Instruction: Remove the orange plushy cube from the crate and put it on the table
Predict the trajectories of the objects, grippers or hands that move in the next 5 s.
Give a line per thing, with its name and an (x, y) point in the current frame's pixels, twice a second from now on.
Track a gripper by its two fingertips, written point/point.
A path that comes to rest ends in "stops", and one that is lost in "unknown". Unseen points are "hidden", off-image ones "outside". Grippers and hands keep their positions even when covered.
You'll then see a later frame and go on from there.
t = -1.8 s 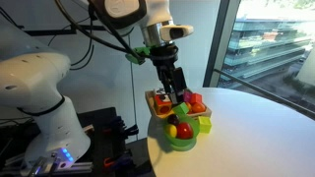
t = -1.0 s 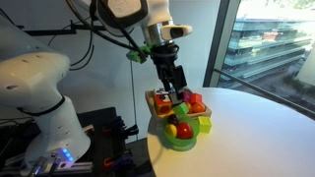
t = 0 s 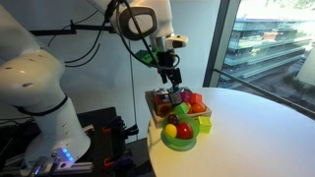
gripper: (175, 92)/(165, 84) (171, 95)/(163, 87) (165, 99)/(158, 91) (163, 101)/(156, 93) (163, 103)/(157, 95) (162, 104)/(156, 95) (163, 105)/(157, 96) stops

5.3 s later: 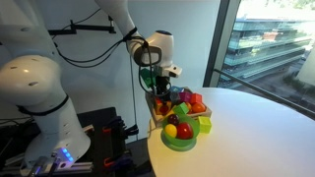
orange plush cube: (163, 106) (163, 106) (162, 107) (162, 106) (163, 103) (169, 98) (179, 102) (187, 109) (193, 120) (200, 130) (211, 136)
gray block: (175, 98) (175, 98) (174, 97) (174, 98) (173, 98) hidden hidden (164, 105) stops
gripper: (164, 105)/(158, 95) (163, 105)/(157, 96) (162, 107)/(156, 98) (161, 106)/(158, 100) (160, 102)/(158, 98) (167, 96)/(164, 93) (176, 99)/(173, 96) (184, 107)/(181, 103) (189, 118)/(187, 113) (194, 127)/(193, 121) (206, 133)/(204, 127)

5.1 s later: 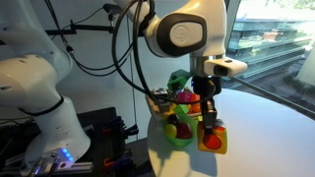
orange plush cube: (212, 137) (215, 135) (214, 131) (216, 135) (224, 152) stops
gripper: (207, 134)/(206, 128) (211, 132)/(210, 127) (211, 128)/(209, 123) (211, 128)/(207, 120) (211, 126)/(206, 115) (209, 119)/(203, 109) (198, 108)/(190, 99) (182, 100)/(173, 90) (169, 90)/(160, 81) (157, 77)/(149, 70) (150, 67)/(143, 61)

